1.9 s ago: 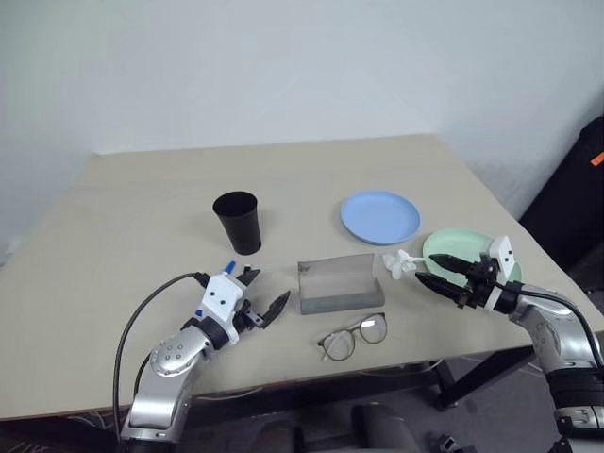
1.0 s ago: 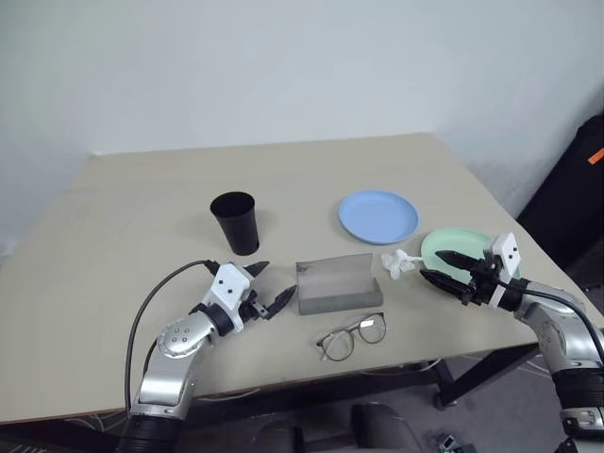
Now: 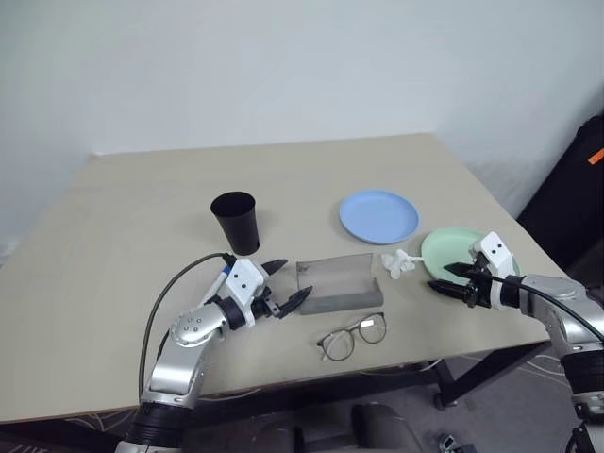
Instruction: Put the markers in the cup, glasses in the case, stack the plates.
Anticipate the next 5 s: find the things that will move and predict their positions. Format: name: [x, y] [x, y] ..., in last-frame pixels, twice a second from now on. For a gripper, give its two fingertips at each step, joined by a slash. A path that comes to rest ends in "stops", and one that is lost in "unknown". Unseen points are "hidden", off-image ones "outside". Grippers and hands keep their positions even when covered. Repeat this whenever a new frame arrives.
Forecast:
green plate: [471, 261] [476, 265] [481, 268] [493, 275] [494, 275] [488, 266] [488, 255] [461, 200] [414, 201] [397, 212] [393, 216]
crumpled white tissue: [399, 262] [404, 265] [409, 267] [420, 269] [420, 269] [417, 266] stops
round-framed glasses: [354, 336] [358, 337] [361, 338] [369, 339] [369, 339] [367, 336] [365, 334] [363, 339] stops
gray glasses case: [339, 285] [343, 286] [348, 286] [357, 286] [357, 286] [355, 284] [353, 283] stops
white marker with blue cap: [215, 289] hidden hidden [233, 281] [233, 281] [231, 281] [229, 281] hidden [226, 285] stops
right gripper: [444, 267]/[427, 283] [440, 266]/[424, 283] [437, 265]/[422, 284] [435, 263]/[419, 282] [454, 264]/[436, 282] [453, 265]/[442, 276] [457, 260]/[452, 265] [434, 215]/[429, 220] [395, 215]/[390, 220] [393, 210]/[386, 221] [405, 224]/[399, 238]

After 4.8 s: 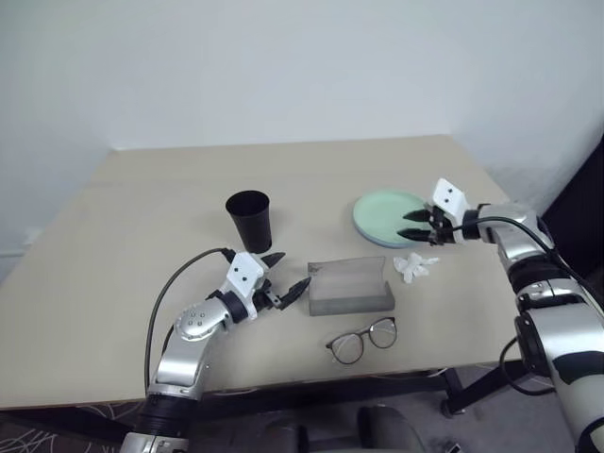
crumpled white tissue: [413, 266] [411, 265] [408, 264] [408, 248] [409, 231] stops
left gripper: [286, 253]/[311, 277] [287, 253]/[312, 277] [289, 254]/[313, 278] [289, 254]/[314, 279] [290, 255]/[316, 279] [301, 258]/[323, 286] [329, 275]/[342, 308] [350, 303]/[355, 341] [363, 319]/[365, 356] [369, 327]/[371, 353] [371, 331]/[372, 344]
right gripper: [402, 216]/[396, 232] [408, 235]/[404, 247] [415, 255]/[411, 261] [419, 239]/[412, 249] [421, 214]/[408, 230] [420, 222]/[408, 242] [419, 247]/[412, 270] [417, 254]/[410, 277] stops

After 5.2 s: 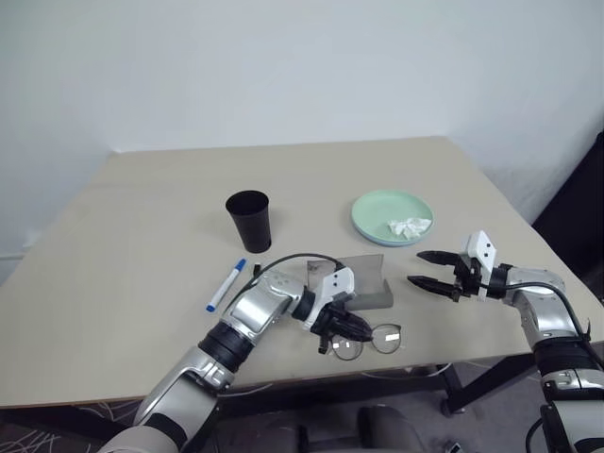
round-framed glasses: [365, 341] [367, 333] [368, 329] [368, 329] [373, 331] [379, 319] [367, 280] [353, 274] [354, 290] [350, 293] [350, 293]
left gripper: [372, 331]/[373, 339] [372, 299]/[373, 306] [370, 293]/[372, 315] [371, 310]/[373, 336] [377, 323]/[379, 336] [384, 316]/[384, 320] [371, 279]/[372, 283] [358, 273]/[358, 277] [358, 291]/[358, 294] [355, 293]/[355, 297] [355, 272]/[355, 276]

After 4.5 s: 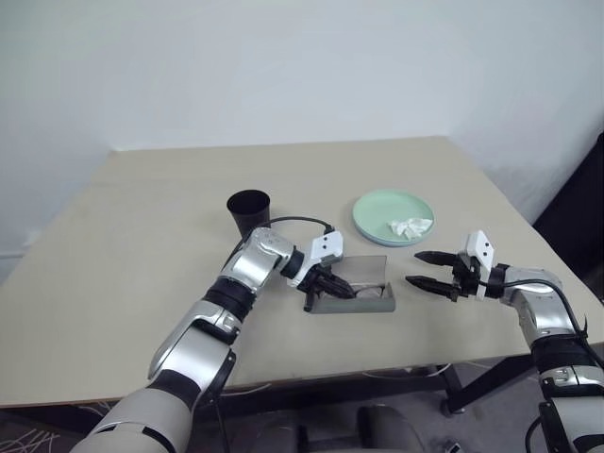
gray glasses case: [351, 285] [351, 285] [352, 286] [352, 286] [352, 289] [352, 295] stops
left gripper: [355, 293]/[355, 297] [355, 272]/[355, 276] [355, 251]/[356, 254] [348, 243]/[349, 247] [346, 259]/[347, 262] [347, 279]/[347, 282] [342, 265]/[342, 268] [304, 243]/[313, 245] [245, 257]/[275, 258] [247, 265]/[271, 266] [255, 266]/[264, 267]
right gripper: [413, 255]/[405, 277] [413, 255]/[404, 277] [412, 255]/[403, 277] [410, 254]/[403, 277] [409, 256]/[402, 279] [409, 256]/[401, 280] [405, 254]/[398, 277] [400, 253]/[393, 276] [398, 252]/[392, 276] [400, 257]/[393, 280] [401, 258]/[394, 281]

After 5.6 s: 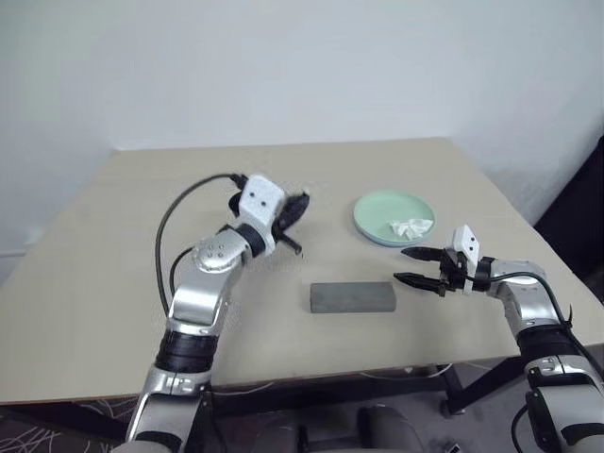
white marker with black cap: [287, 213] [252, 169] [251, 176] [251, 194] [252, 213] hidden hidden hidden hidden hidden hidden
white marker with blue cap: hidden [227, 284] [227, 284] [227, 284] [227, 284] [227, 284] [227, 284] [227, 284] [254, 261] [279, 194] [253, 149]
left gripper: [304, 193]/[309, 196] [257, 145]/[263, 146] [255, 140]/[265, 143] [256, 141]/[273, 148] [257, 142]/[281, 152] [226, 211]/[248, 223] [221, 253]/[240, 263] [231, 270]/[246, 276] [266, 250]/[271, 254] [288, 184]/[294, 188] [251, 139]/[263, 144]

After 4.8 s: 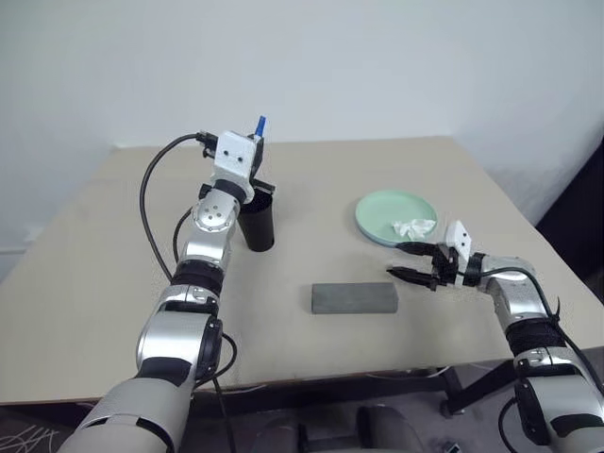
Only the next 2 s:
white marker with blue cap: [253, 149] hidden hidden hidden [251, 216]
left gripper: [255, 134]/[262, 138] [245, 146]/[264, 153] [237, 153]/[263, 160] [232, 139]/[258, 145] [221, 135]/[245, 143]
right gripper: [394, 245]/[387, 270] [396, 237]/[388, 259] [397, 232]/[389, 253] stops

